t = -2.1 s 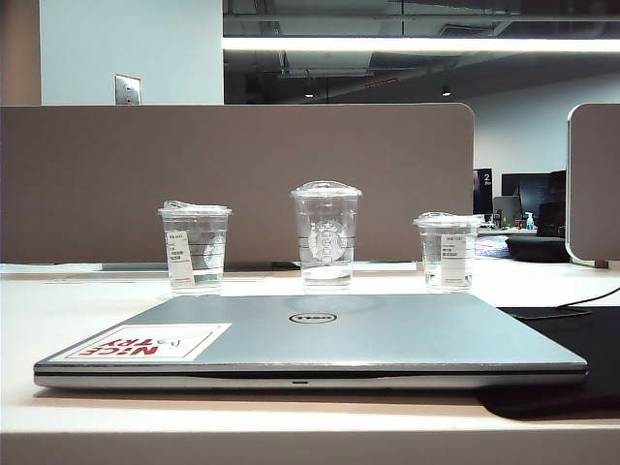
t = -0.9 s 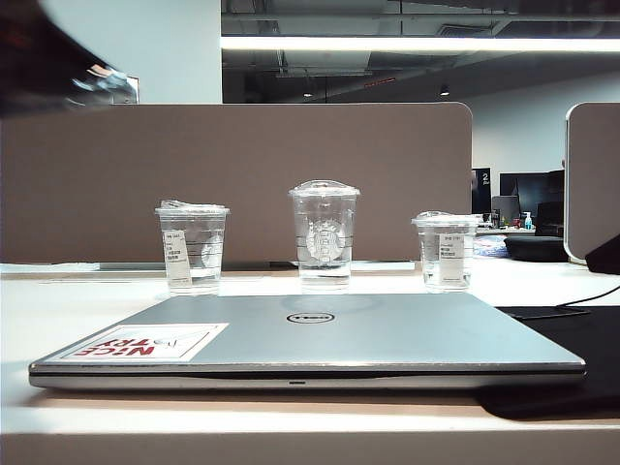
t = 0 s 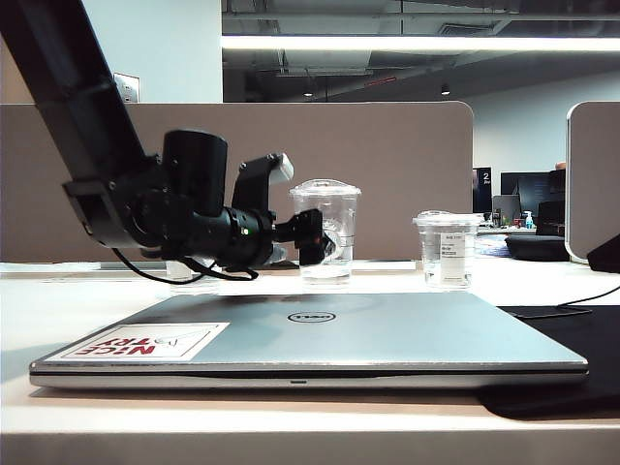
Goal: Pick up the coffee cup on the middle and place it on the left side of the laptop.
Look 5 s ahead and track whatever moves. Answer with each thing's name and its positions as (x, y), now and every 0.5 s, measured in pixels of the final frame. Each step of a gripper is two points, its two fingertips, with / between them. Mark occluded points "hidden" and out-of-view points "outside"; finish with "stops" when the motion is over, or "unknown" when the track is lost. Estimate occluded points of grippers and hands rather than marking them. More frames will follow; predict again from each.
tall clear lidded Starbucks cup: (325, 235) (327, 235) (331, 235) (335, 235) (339, 233) (336, 233) (340, 232) stops
robot's left gripper: (288, 252)/(337, 246) (311, 263)/(358, 257) (313, 265)/(359, 258) (315, 259)/(360, 258) (322, 249)/(362, 254) (315, 229)/(344, 233) (322, 248)/(350, 250) (325, 247)/(351, 250) (337, 245)/(360, 244) (338, 256)/(360, 255) (340, 255)/(358, 255)

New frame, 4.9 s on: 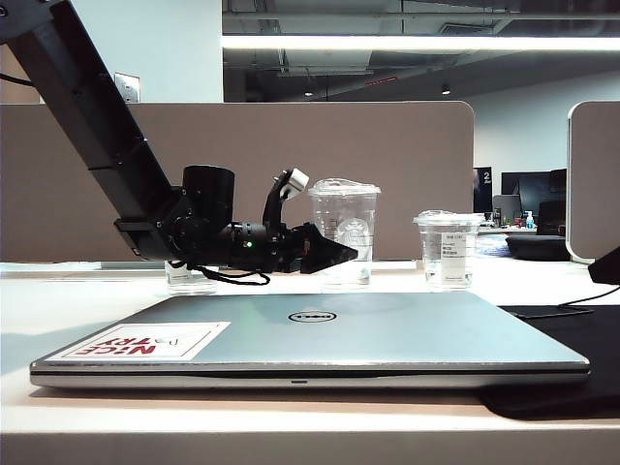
tall clear lidded Starbucks cup: (345, 232) (345, 231) (344, 217) (344, 191) (341, 164) (320, 151) (239, 152) (155, 168) (83, 199) (43, 222) (32, 232)
robot's left gripper: (340, 255)/(357, 255) (342, 255)/(357, 251) (343, 237)/(358, 231) (343, 211)/(358, 204) (341, 185)/(354, 175) (314, 177)/(331, 167) (235, 180)/(252, 168) (151, 200)/(170, 187) (72, 230)/(96, 220) (25, 247)/(54, 246) (22, 250)/(51, 250)
robot's right gripper: (592, 274)/(592, 274) (592, 274)/(592, 274) (592, 274)/(592, 274) (592, 274)/(592, 274) (592, 264)/(592, 264) (592, 264)/(592, 264) (580, 264)/(580, 264) (525, 266)/(525, 266) (503, 268)/(503, 268) (490, 281)/(490, 281) (491, 293)/(491, 293)

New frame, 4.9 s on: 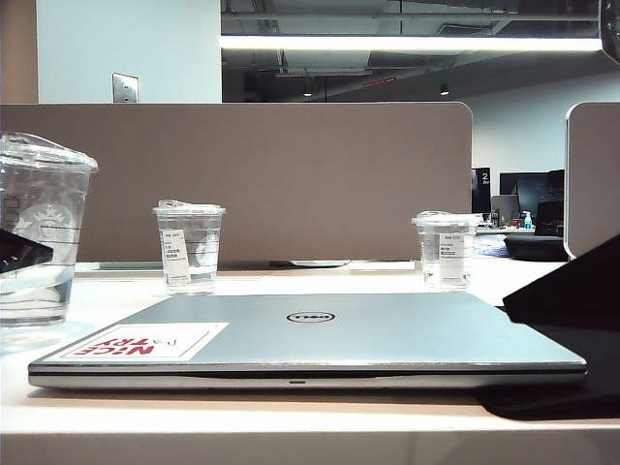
tall clear lidded Starbucks cup: (32, 230) (32, 247) (32, 252) (33, 252) (37, 252) stops
robot's left gripper: (22, 250)/(51, 249) (23, 265)/(52, 267) (24, 270)/(53, 272) (21, 270)/(59, 266) outside/(23, 247) outside outside outside outside outside outside
robot's right gripper: (491, 293)/(491, 293) (491, 293)/(491, 293) (491, 293)/(491, 293) (492, 293)/(492, 293) (492, 293)/(492, 293) (493, 263)/(493, 263) (530, 234)/(530, 234) outside outside outside outside

